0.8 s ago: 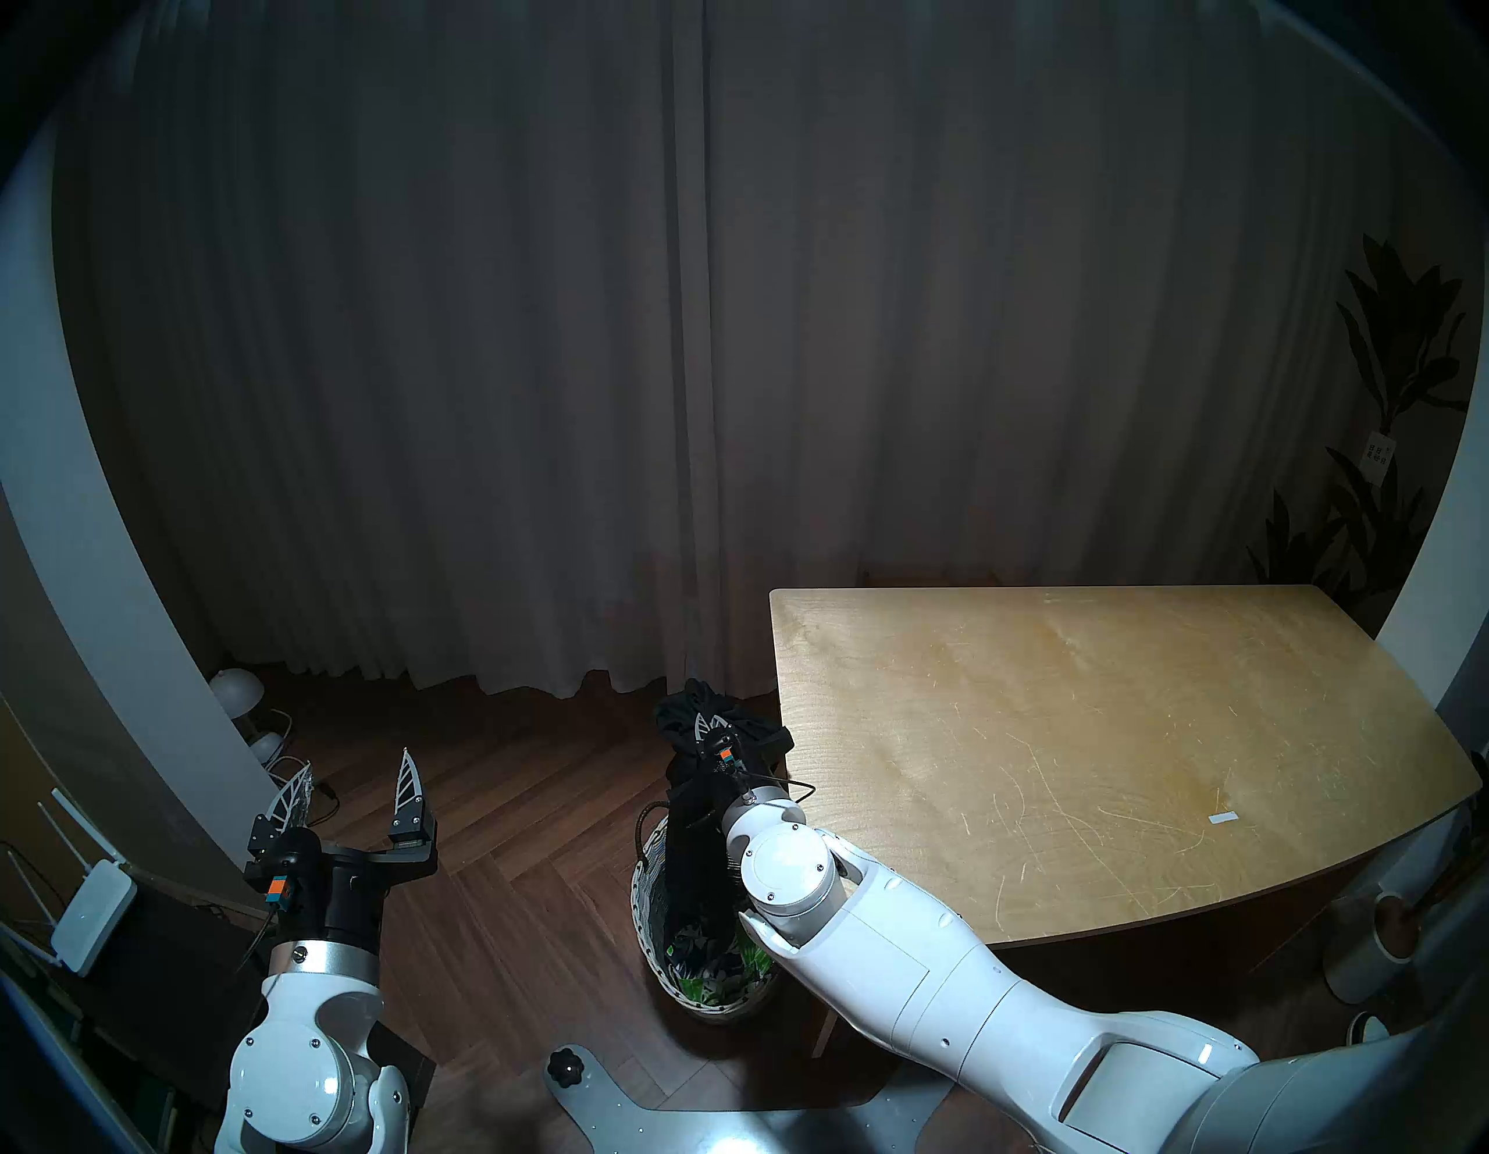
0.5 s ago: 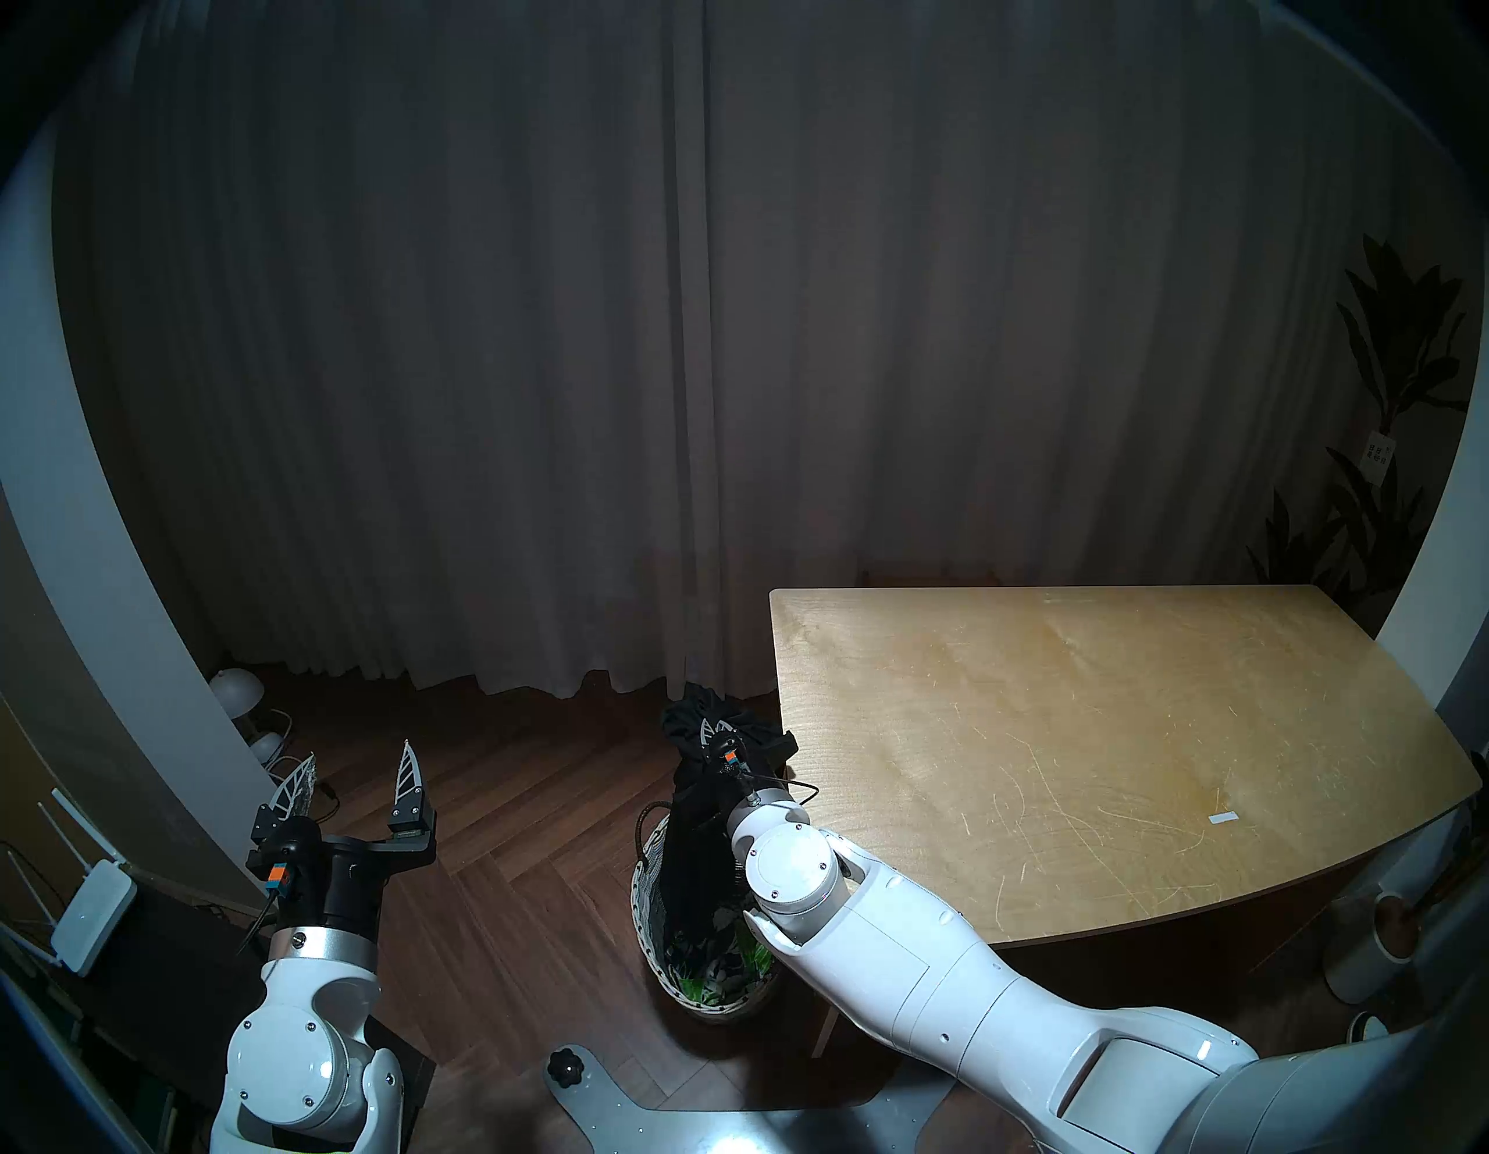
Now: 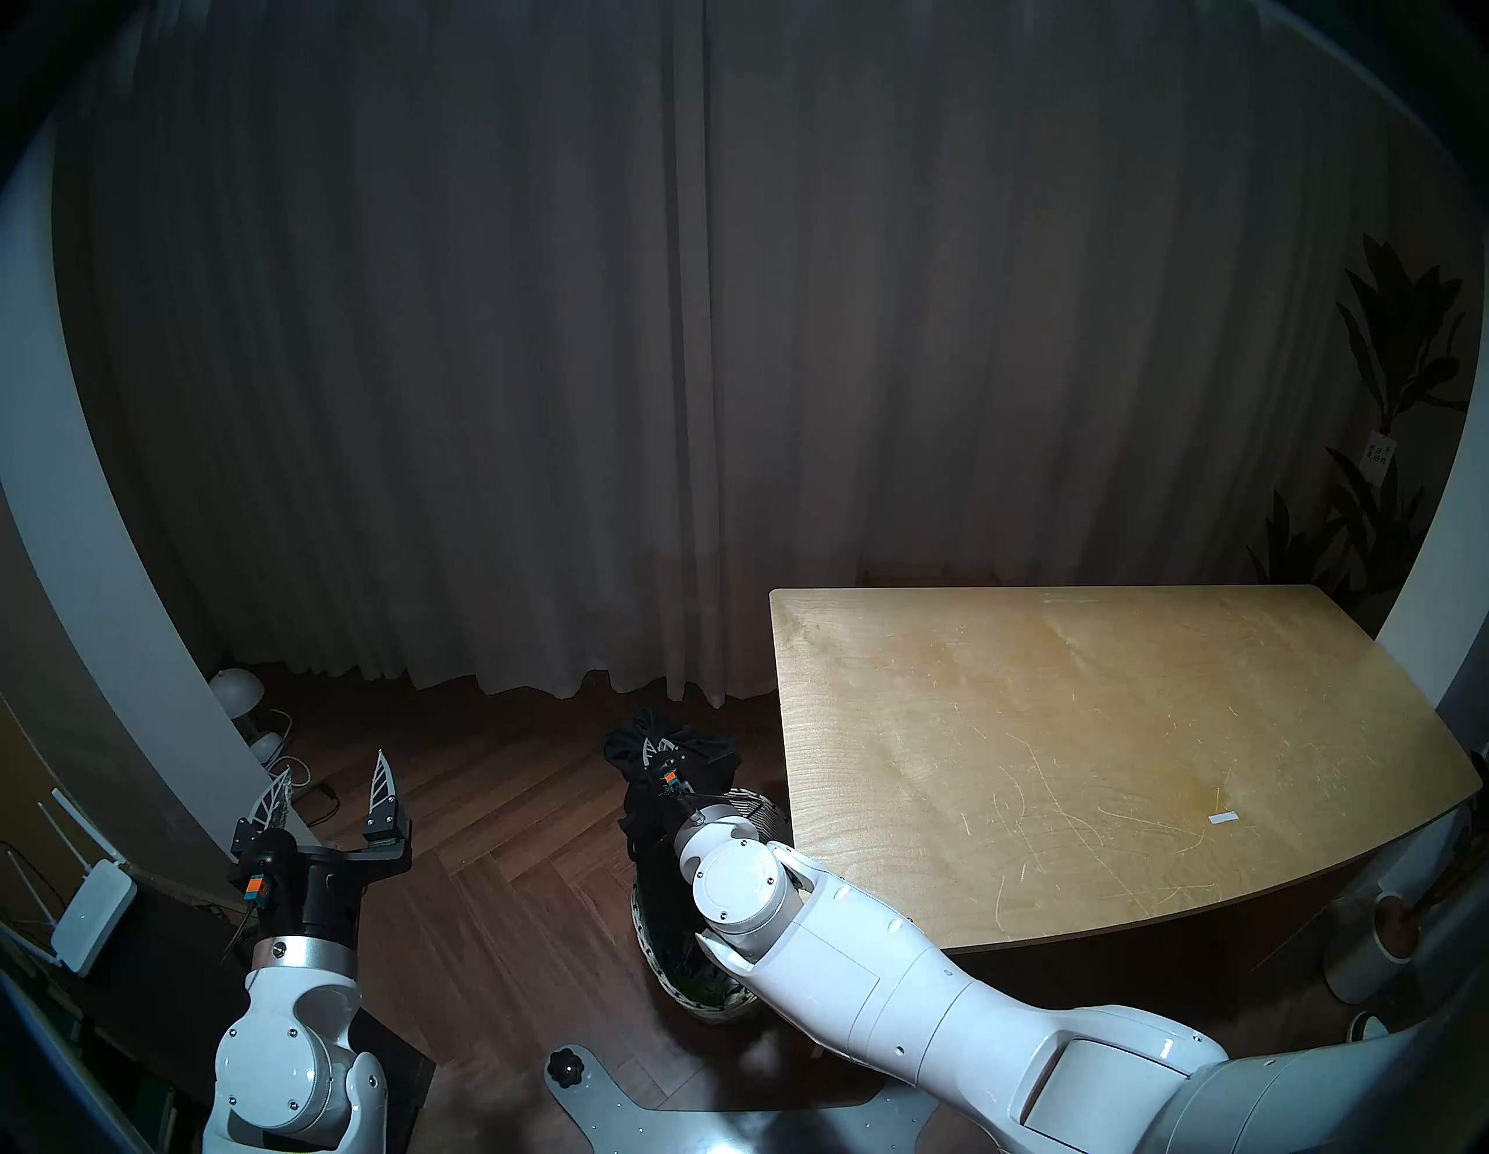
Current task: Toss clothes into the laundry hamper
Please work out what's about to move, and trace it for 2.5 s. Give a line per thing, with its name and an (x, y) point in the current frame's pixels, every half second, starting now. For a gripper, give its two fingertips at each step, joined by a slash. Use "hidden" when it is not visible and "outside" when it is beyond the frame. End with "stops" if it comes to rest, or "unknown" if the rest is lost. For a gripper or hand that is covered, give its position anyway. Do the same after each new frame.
black garment: (670, 838) (689, 842) (685, 870) (682, 898) (697, 912) (713, 925)
robot's left gripper: (293, 774)/(379, 760) (274, 806)/(358, 791) (264, 816)/(346, 799) (271, 802)/(354, 788) (266, 811)/(350, 795) (315, 788)/(399, 774)
robot's right gripper: (648, 741)/(646, 742) (673, 756)/(672, 757) (659, 764)/(657, 765) (683, 744)/(666, 755) (693, 696)/(638, 726) (765, 555)/(700, 564)

